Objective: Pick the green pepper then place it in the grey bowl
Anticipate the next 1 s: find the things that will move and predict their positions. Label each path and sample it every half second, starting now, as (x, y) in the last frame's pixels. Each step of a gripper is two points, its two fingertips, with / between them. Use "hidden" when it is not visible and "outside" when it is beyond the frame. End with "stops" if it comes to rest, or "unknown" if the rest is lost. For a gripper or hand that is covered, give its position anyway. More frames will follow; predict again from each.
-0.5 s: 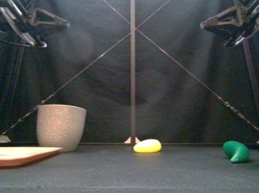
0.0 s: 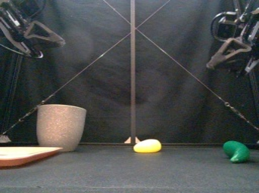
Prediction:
robot's right gripper: (216, 53)/(216, 54) (227, 64)/(228, 91) (227, 95)/(245, 118)

